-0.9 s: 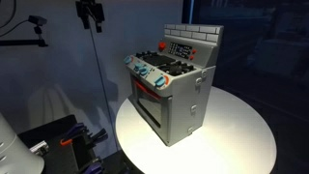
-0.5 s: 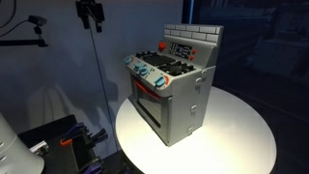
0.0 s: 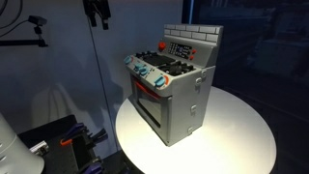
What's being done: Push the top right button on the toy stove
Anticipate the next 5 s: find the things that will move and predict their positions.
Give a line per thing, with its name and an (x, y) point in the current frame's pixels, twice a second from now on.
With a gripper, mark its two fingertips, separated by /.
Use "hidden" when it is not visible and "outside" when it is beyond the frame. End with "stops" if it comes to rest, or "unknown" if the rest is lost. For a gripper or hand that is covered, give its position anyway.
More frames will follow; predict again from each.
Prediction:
gripper: (105, 30)/(95, 27) (124, 26)/(115, 26) (141, 25)/(133, 25) (155, 32)/(147, 30) (167, 42)/(159, 39) (168, 43)/(160, 40) (168, 43)/(160, 40) (171, 42)/(163, 39) (180, 47)/(173, 43) (189, 56)/(183, 50) (193, 57)/(187, 51)

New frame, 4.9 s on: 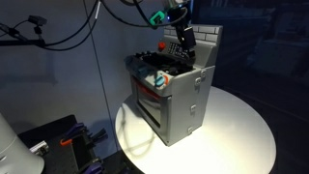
gripper: (192, 57)/(186, 51) (196, 57)/(189, 51) (198, 58)/(191, 52) (199, 59)/(192, 53) (199, 59)/(192, 53) (201, 59)/(194, 53) (202, 60)/(194, 54) (202, 60)/(194, 54) (201, 58)/(193, 53) (196, 55)/(188, 50) (184, 53)/(176, 51)

